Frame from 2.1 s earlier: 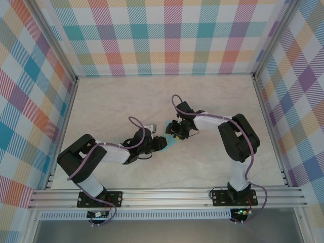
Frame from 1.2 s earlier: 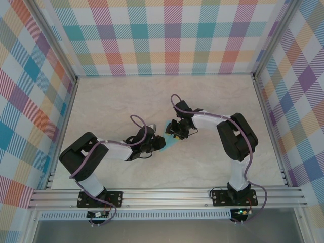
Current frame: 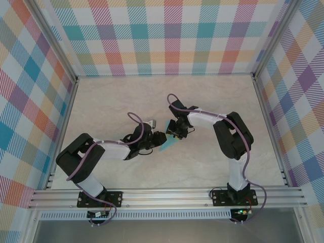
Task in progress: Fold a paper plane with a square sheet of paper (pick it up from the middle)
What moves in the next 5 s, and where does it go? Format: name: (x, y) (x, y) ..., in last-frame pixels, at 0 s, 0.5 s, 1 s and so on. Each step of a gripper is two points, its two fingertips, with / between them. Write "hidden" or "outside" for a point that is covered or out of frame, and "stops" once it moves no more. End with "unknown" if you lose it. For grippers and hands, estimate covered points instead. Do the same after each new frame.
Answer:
robot's left gripper: (164, 137)/(166, 137) (165, 141)/(167, 140) (164, 141)/(165, 140) (164, 141)/(165, 141) (164, 140)/(166, 139) (164, 138)/(165, 138) (164, 142)/(166, 141) (164, 144)/(165, 143) (164, 144)/(166, 143) (163, 146)/(166, 145) (162, 147)/(165, 146)

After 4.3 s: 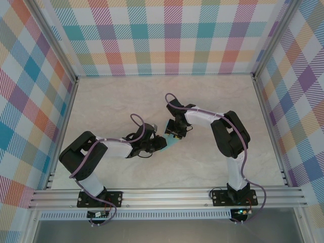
robot's left gripper: (164, 145)/(166, 144) (163, 147)/(165, 146) (163, 149)/(166, 148) (161, 150)/(164, 149) (161, 150)/(165, 149) (164, 146)/(168, 145) (163, 147)/(167, 146) (163, 137)/(166, 136) (164, 141)/(166, 141) (165, 143)/(165, 143) (164, 144)/(165, 144)

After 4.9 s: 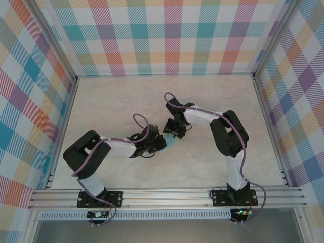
robot's left gripper: (165, 144)/(165, 144) (165, 144)/(165, 144) (165, 144)/(165, 144) (165, 144)/(165, 144) (165, 145)/(165, 145) (165, 145)/(165, 145) (165, 144)/(165, 144) (162, 146)/(162, 146) (159, 151)/(159, 151) stops
robot's right gripper: (168, 135)/(176, 138) (170, 127)/(178, 130) (168, 137)/(169, 137) (167, 139)/(168, 139) (169, 134)/(169, 134) (175, 124)/(175, 124) (181, 114)/(182, 115) (169, 132)/(170, 132) (163, 141)/(163, 141) stops

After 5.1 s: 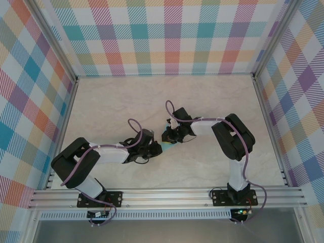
light blue folded paper: (169, 137) (169, 137) (169, 137) (168, 137) (168, 137) (168, 137) (168, 138) (168, 138) (168, 136) (168, 124) (165, 121)
robot's left gripper: (160, 151)/(161, 150) (162, 147)/(162, 147) (162, 148)/(162, 148) (160, 151)/(160, 151) (157, 154)/(157, 154) (151, 154)/(153, 153) (153, 144)/(158, 143) (154, 143)/(159, 141) (153, 140)/(159, 137) (150, 132)/(158, 126) (155, 128)/(160, 123)
robot's right gripper: (162, 141)/(162, 142) (162, 142)/(162, 142) (162, 142)/(162, 142) (161, 142)/(162, 142) (161, 142)/(162, 142) (160, 139)/(162, 140) (166, 128)/(174, 131) (166, 132)/(172, 135) (165, 131)/(166, 132) (165, 118)/(166, 118) (163, 116)/(163, 117)

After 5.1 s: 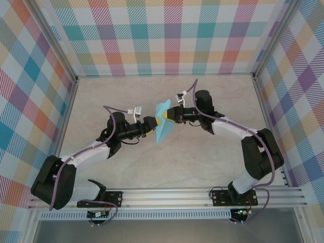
light blue folded paper: (165, 121) (164, 120) (164, 119) (164, 119) (155, 120) (137, 125) (141, 129) (147, 133) (149, 133) (149, 134) (152, 136)
robot's left gripper: (156, 127)/(161, 122) (157, 129)/(162, 123) (158, 127)/(160, 123) (157, 124)/(158, 123) (151, 125)/(151, 125) (136, 129)/(136, 129) (143, 132)/(144, 133) (146, 133)/(156, 134) (124, 137)/(136, 132) (114, 140)/(127, 133) (116, 140)/(129, 132)
robot's right gripper: (163, 116)/(163, 116) (162, 115)/(162, 116) (161, 115)/(162, 115) (161, 115)/(162, 115) (168, 112)/(176, 115) (183, 121)/(195, 125) (188, 119)/(201, 124) (189, 122)/(202, 126) (155, 132)/(163, 131) (142, 141)/(148, 140) (149, 146)/(154, 144)

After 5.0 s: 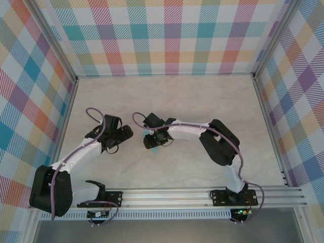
light blue folded paper: (152, 136) (156, 140) (157, 141) (157, 141) (158, 141) (158, 141) (159, 140) (159, 139) stops
robot's left gripper: (116, 140)/(129, 133) (120, 139)/(133, 132) (123, 138)/(135, 131) (123, 138)/(135, 131) (125, 138)/(137, 130) (132, 141)/(142, 135) (147, 144)/(153, 140) (153, 145)/(154, 144) (155, 143)/(155, 143) stops
robot's right gripper: (148, 145)/(154, 143) (158, 149)/(164, 145) (160, 141)/(164, 140) (156, 143)/(160, 142) (161, 144)/(164, 143) (163, 143)/(167, 143) (163, 143)/(166, 143) (163, 143)/(167, 142) (164, 140)/(170, 138) (160, 148)/(165, 143) (157, 149)/(160, 143)

